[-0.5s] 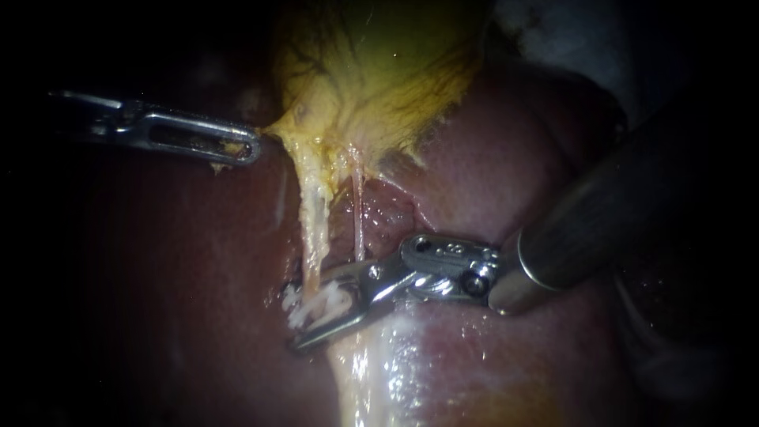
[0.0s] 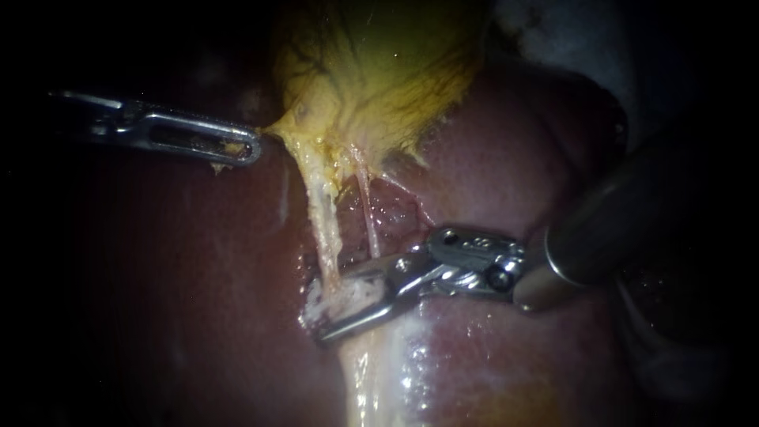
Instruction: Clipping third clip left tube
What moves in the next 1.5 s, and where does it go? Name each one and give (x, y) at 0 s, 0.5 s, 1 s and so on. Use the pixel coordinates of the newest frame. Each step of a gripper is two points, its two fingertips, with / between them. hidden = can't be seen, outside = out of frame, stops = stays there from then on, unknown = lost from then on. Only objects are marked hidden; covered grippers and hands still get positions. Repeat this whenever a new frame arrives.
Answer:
white surgical clip: (351, 297) (355, 274) (334, 255) (312, 241)
right gripper: (313, 300)/(319, 339) (318, 272)/(326, 315) (298, 251)/(304, 289) (276, 236)/(280, 269)

